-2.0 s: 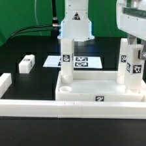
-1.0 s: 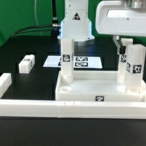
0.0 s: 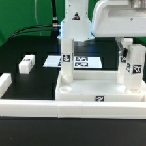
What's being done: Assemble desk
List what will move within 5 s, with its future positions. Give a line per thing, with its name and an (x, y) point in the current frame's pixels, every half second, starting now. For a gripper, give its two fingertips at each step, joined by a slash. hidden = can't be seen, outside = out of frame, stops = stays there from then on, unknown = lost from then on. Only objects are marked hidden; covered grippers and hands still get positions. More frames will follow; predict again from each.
gripper: (128, 56)/(145, 56) (130, 56)/(143, 56) (129, 56)/(141, 57) (139, 55)/(144, 58) (135, 54)/outside (126, 53)/outside (121, 55)/outside (120, 57)/outside (128, 57)/(140, 57) (128, 57)/(141, 59) (133, 57)/(141, 60)

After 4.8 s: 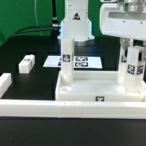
gripper: (131, 57)/(141, 59) (133, 57)/(139, 60) (130, 56)/(141, 62) (124, 56)/outside (123, 57)/outside (123, 58)/outside (128, 59)/(144, 59) (129, 59)/(142, 59) (131, 58)/(141, 61) (130, 57)/(144, 63) (127, 57)/outside

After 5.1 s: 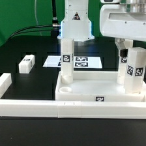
white desk leg: (135, 71) (135, 71) (135, 71) (135, 71) (134, 71) (134, 71) (133, 71) (130, 71) (128, 71) stops
white desk top: (101, 88) (101, 88) (101, 88) (100, 87) (99, 87) (100, 87) (100, 87) (97, 86) (95, 85) stops
gripper: (126, 57)/outside (126, 58)/outside (126, 59)/outside (133, 59)/(145, 59) (129, 60)/(142, 60) (131, 59)/(142, 61) (132, 59)/(140, 62) (131, 58)/(132, 61) (129, 57)/(142, 62) (123, 58)/(145, 62) (117, 58)/outside

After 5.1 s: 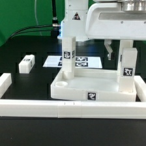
white desk leg: (128, 71) (128, 71) (130, 71) stops
white desk top: (95, 85) (95, 85) (98, 86) (97, 87) stops
gripper: (116, 59)/outside (123, 60)/(138, 61) (124, 60)/(136, 61) (123, 59)/(132, 61) (123, 59)/(129, 61) (130, 58)/(129, 61) (130, 57)/(131, 62) (128, 57)/(138, 62) (117, 53)/(142, 56) (105, 50)/(136, 50) (77, 45)/(108, 43)

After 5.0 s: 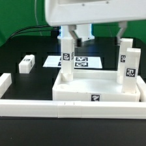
gripper: (77, 45)/(108, 43) (64, 43)/(94, 43) (40, 48)/(67, 47) (32, 50)/(58, 50) (10, 54)/(31, 56) (17, 55)/(39, 56) (8, 55)/(30, 57) (10, 55)/(32, 56) (10, 57)/(31, 58) (15, 54)/(35, 56) (14, 59)/(34, 61)

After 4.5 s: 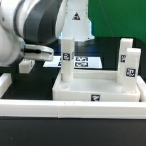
white desk leg: (27, 64) (27, 64) (27, 64) (27, 64) (28, 60) (29, 55) (29, 54) (29, 54) (29, 54) (31, 55) (33, 56)
gripper: (15, 54)/(35, 56) (14, 59)/(34, 61) (14, 62)/(34, 64) (17, 64)/(30, 66) (21, 62)/(29, 63) (23, 52)/(33, 53) (21, 54)/(31, 55) (20, 51)/(30, 53) (22, 45)/(33, 47) (20, 47)/(31, 48) (21, 44)/(33, 45)

